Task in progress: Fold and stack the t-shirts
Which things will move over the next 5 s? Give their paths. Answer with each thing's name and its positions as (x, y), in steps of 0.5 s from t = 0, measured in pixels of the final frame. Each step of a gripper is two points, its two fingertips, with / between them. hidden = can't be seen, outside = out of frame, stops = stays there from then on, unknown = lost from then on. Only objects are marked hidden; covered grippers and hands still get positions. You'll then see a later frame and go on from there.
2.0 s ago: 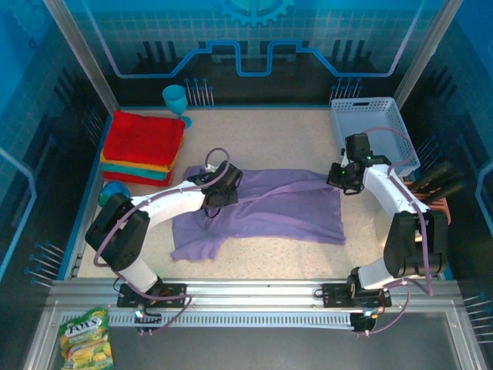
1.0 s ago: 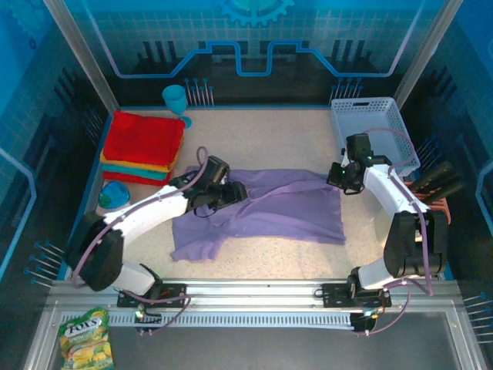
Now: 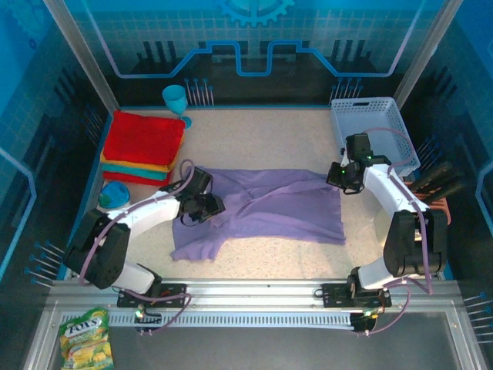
robot's left gripper: (212, 215)/(221, 210) (216, 205)/(220, 203) (215, 215)/(224, 212) (218, 211)/(223, 209) (214, 212)/(220, 211) (215, 208)/(215, 208) (206, 198)/(206, 198) (195, 208)/(200, 205) (190, 227)/(198, 222) (197, 223)/(204, 220) (199, 221)/(199, 221)

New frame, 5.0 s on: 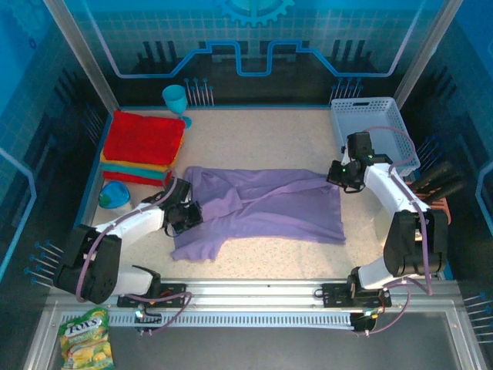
purple t-shirt: (253, 208) (253, 207) (246, 183) (250, 185) (250, 188) (251, 196) (251, 202) stops
robot's left gripper: (199, 221)/(199, 221) (189, 167)/(189, 167) (162, 113)/(163, 113) (172, 123)/(172, 122) (186, 116)/(186, 116) (181, 159)/(181, 159) (178, 183)/(178, 183) (177, 198)/(177, 198) (173, 210)/(177, 205) (167, 187)/(177, 178) (181, 156)/(191, 151)
robot's right gripper: (333, 180)/(333, 180) (332, 164)/(332, 164) (338, 127)/(339, 127) (337, 128)/(337, 128) (327, 128)/(328, 128) (329, 161)/(329, 161) (329, 173)/(329, 173) (327, 179)/(327, 180) (330, 184)/(333, 185) (322, 175)/(342, 180) (322, 160)/(338, 165)

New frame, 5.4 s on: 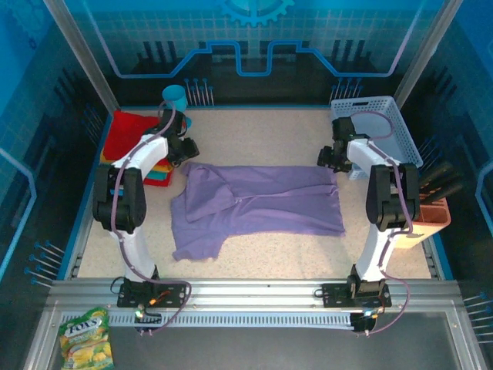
robot's left gripper: (184, 158)/(194, 154) (186, 163)/(193, 160) (189, 165)/(192, 164) (185, 164)/(185, 164) (168, 162)/(168, 162) (167, 161)/(175, 158) (180, 175)/(191, 172) (189, 178)/(195, 176) (178, 178)/(182, 177) (179, 176)/(188, 172) (185, 213)/(194, 208)
robot's right gripper: (323, 163)/(338, 167) (322, 166)/(335, 169) (322, 169)/(331, 171) (328, 168)/(328, 168) (333, 164)/(333, 164) (330, 161)/(338, 163) (316, 155)/(340, 160) (310, 172)/(333, 177) (316, 178)/(338, 184) (319, 173)/(341, 180) (321, 185)/(342, 193)

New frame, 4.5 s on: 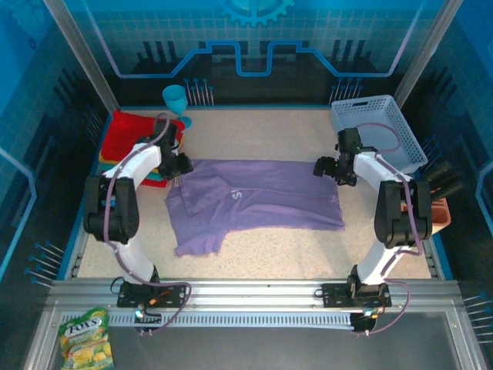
robot's left gripper: (178, 176)/(188, 172) (185, 211)/(194, 207) (178, 224)/(192, 217) (176, 248)/(186, 241) (176, 256)/(186, 249) (178, 257)/(184, 252) (179, 256)/(179, 255) (182, 250)/(182, 250) stops
robot's right gripper: (319, 173)/(341, 180) (321, 185)/(342, 192) (325, 210)/(345, 220) (329, 220)/(347, 232) (330, 223)/(343, 231) (329, 223)/(343, 232) (330, 224)/(346, 233) (330, 230)/(343, 237) (329, 232)/(343, 239) (331, 227)/(345, 234) (337, 230)/(341, 232)

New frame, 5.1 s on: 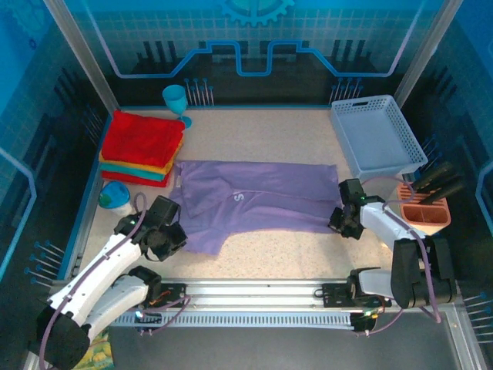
purple t-shirt: (250, 201) (252, 196) (254, 190) (255, 185) (254, 183) stops
robot's left gripper: (181, 246)/(181, 246) (181, 226)/(182, 226) (177, 193)/(177, 193) (181, 172)/(181, 172) (183, 159)/(183, 159) (184, 158)/(185, 157) (180, 160)/(193, 153) (207, 192)/(217, 183) (211, 184)/(218, 175) (216, 156)/(223, 149) (213, 153)/(222, 147)
robot's right gripper: (338, 230)/(339, 231) (336, 220)/(337, 220) (336, 203)/(336, 203) (334, 199)/(334, 199) (333, 188)/(334, 188) (321, 178)/(341, 187) (312, 172)/(336, 180) (311, 180)/(335, 188) stops

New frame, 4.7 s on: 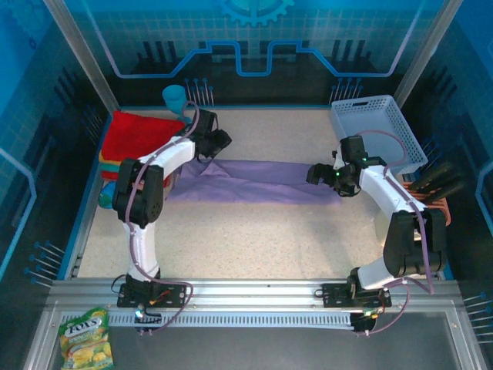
robot's left gripper: (220, 148)/(227, 142) (207, 150)/(218, 146) (207, 158)/(218, 158) (208, 163)/(218, 162) (208, 166)/(217, 165) (208, 169)/(216, 168) (215, 158)/(215, 158) (214, 158)/(225, 158) (194, 170)/(212, 168) (167, 206)/(183, 197) (169, 204)/(181, 191)
robot's right gripper: (311, 180)/(335, 189) (311, 179)/(334, 188) (310, 180)/(333, 188) (310, 179)/(333, 188) (310, 179)/(333, 188) (309, 179)/(333, 188) (310, 179)/(333, 188) (310, 179)/(333, 188) (310, 180)/(333, 189) (326, 194)/(347, 205) (326, 194)/(341, 205)

